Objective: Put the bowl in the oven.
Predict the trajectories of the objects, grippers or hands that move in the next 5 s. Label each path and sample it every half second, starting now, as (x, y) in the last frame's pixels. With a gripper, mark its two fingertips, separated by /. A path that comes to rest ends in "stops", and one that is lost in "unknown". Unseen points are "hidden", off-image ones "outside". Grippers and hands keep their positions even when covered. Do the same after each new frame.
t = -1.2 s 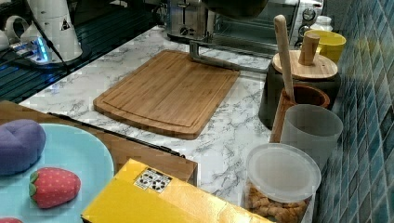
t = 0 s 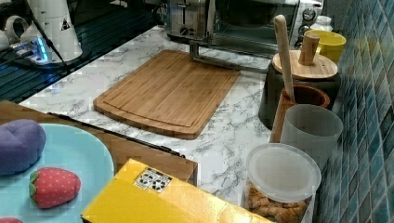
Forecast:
black bowl: (246, 10) (246, 15) (247, 20) (248, 22) (251, 24) stops
robot gripper: outside outside (227, 18)/(231, 17) (230, 19)/(235, 18) (235, 20)/(240, 20) (238, 22)/(244, 22) (238, 22)/(247, 22) (238, 22)/(250, 22) (237, 22)/(253, 22) (234, 17)/(257, 17) (226, 9)/(251, 9)

